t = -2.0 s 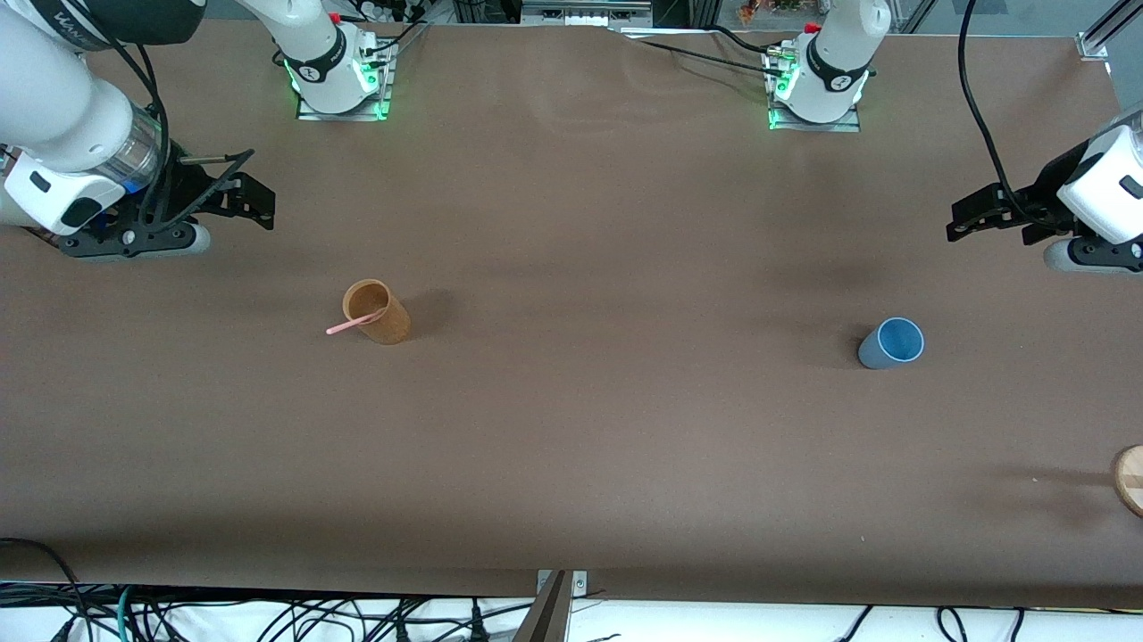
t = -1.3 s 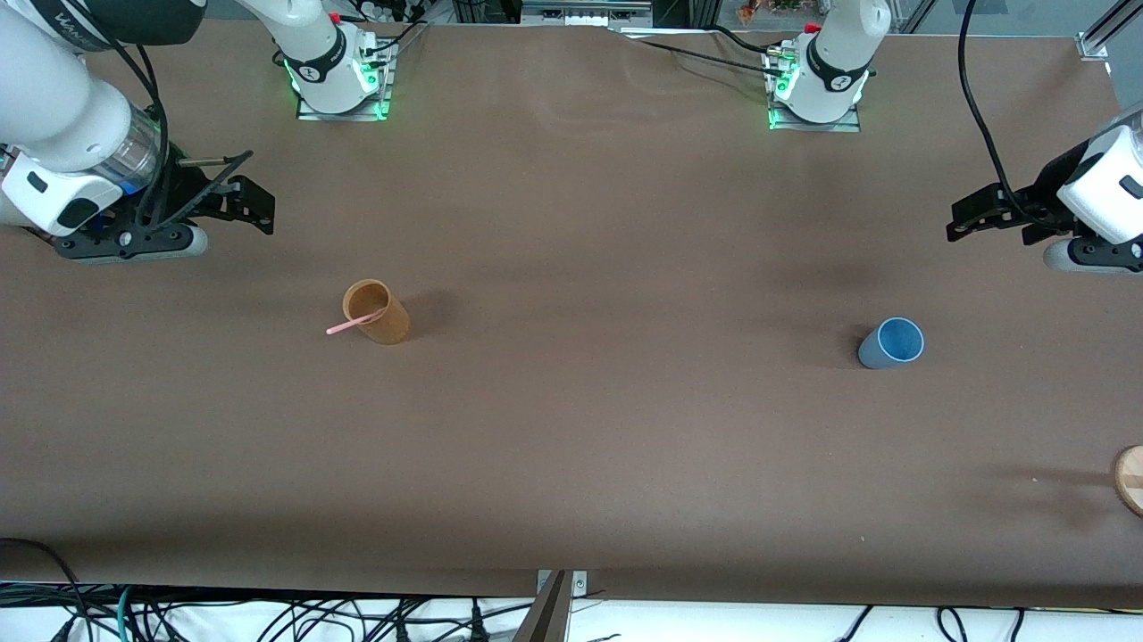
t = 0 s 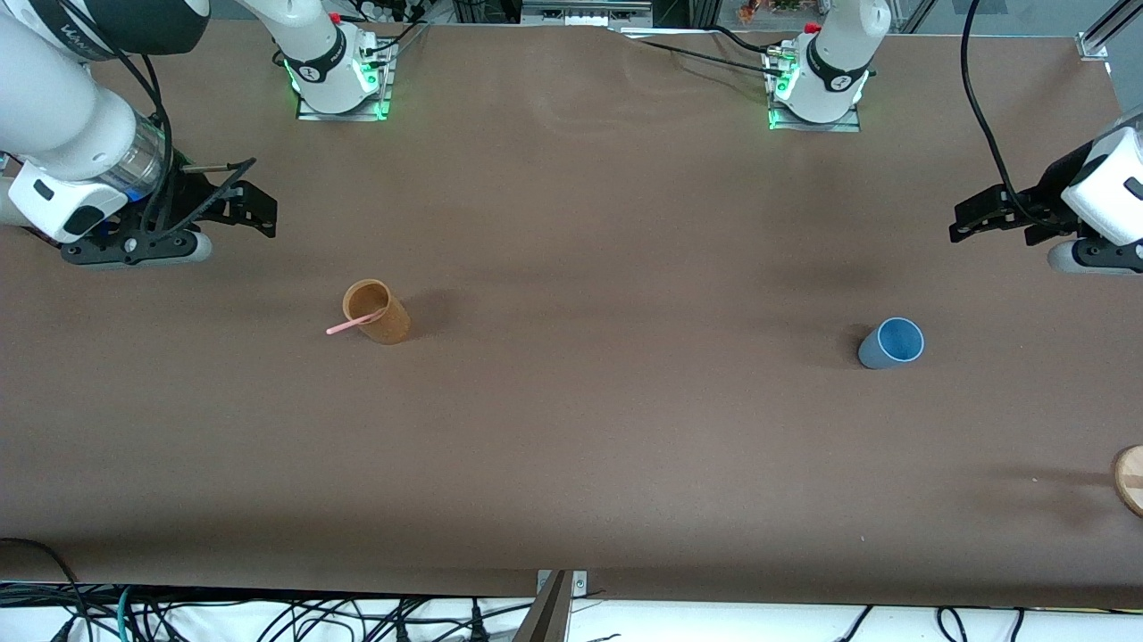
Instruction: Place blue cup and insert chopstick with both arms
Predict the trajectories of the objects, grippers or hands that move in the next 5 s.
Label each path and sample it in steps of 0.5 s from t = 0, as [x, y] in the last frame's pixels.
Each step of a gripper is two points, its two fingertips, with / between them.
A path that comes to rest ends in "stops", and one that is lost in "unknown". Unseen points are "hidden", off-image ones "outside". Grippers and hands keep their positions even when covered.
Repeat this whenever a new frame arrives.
blue cup: [891, 342] [891, 342] [891, 342] [891, 342] [891, 342] [888, 344] [886, 346] [886, 346] [852, 347] [808, 348] hidden
pink chopstick: [357, 321] [357, 321] [357, 321] [357, 321] [357, 321] [357, 321] [357, 321] [357, 321] [335, 305] [306, 284] [295, 275]
robot's left gripper: [953, 234]/[1023, 237] [949, 237]/[1018, 241] [952, 267]/[1019, 269] [928, 327]/[988, 327] [879, 340]/[934, 342] [853, 341]/[904, 343] [846, 344]/[895, 347] [862, 349]/[878, 351] [871, 351]/[874, 351] [807, 357]/[810, 357] [707, 341]/[710, 342]
robot's right gripper: [201, 237]/[269, 231] [201, 237]/[270, 231] [200, 236]/[269, 233] [191, 223]/[261, 221] [257, 282]/[318, 278] [317, 317]/[369, 313] [339, 325]/[369, 322] [355, 326]/[360, 326] [345, 326]/[350, 325] [297, 293]/[302, 293] [294, 286]/[299, 285]

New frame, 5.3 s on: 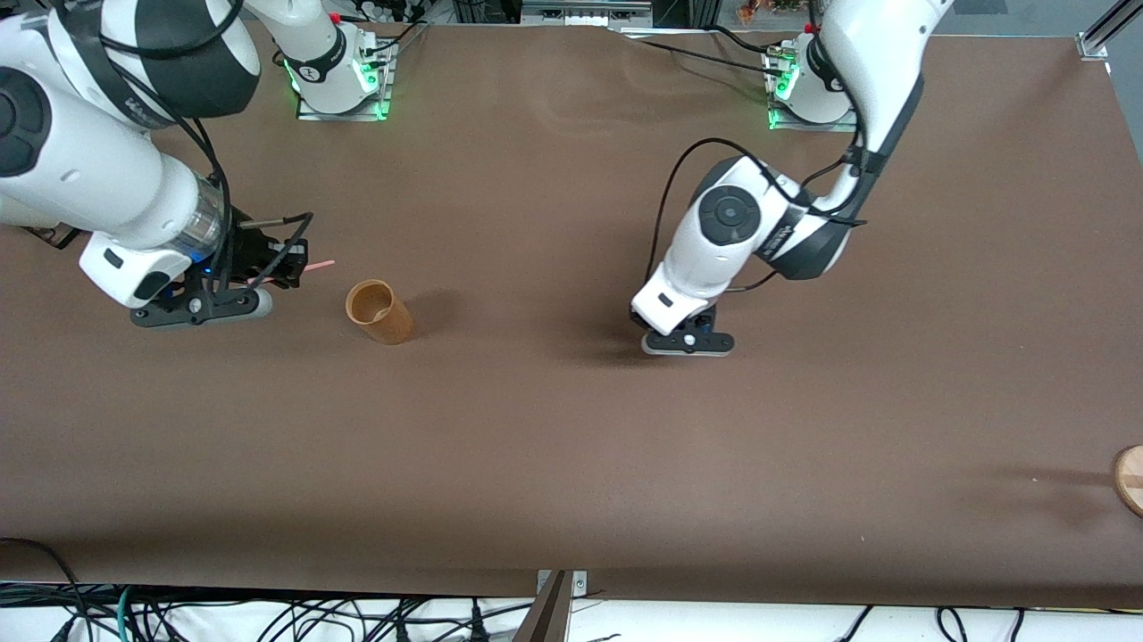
pink chopstick: [293, 273] [326, 271] [368, 279] [412, 288] [488, 297] [546, 307] [594, 317] [607, 326] stops
robot's left gripper: [657, 332]/[660, 332] [612, 326]/[615, 326] [600, 326]/[604, 325] [583, 329]/[618, 324] [628, 331]/[682, 319] [750, 323]/[808, 306] [895, 300]/[957, 289] [979, 271]/[1046, 270] [988, 234]/[1059, 241] [1006, 212]/[1080, 218] [995, 210]/[1068, 214]
robot's right gripper: [288, 282]/[294, 281] [326, 281]/[332, 280] [366, 289]/[372, 288] [408, 296]/[414, 296] [480, 304]/[486, 305] [559, 319]/[564, 319] [581, 324]/[586, 325] [591, 318]/[601, 320] [530, 319]/[580, 328] [363, 312]/[427, 315] [235, 252]/[303, 245]

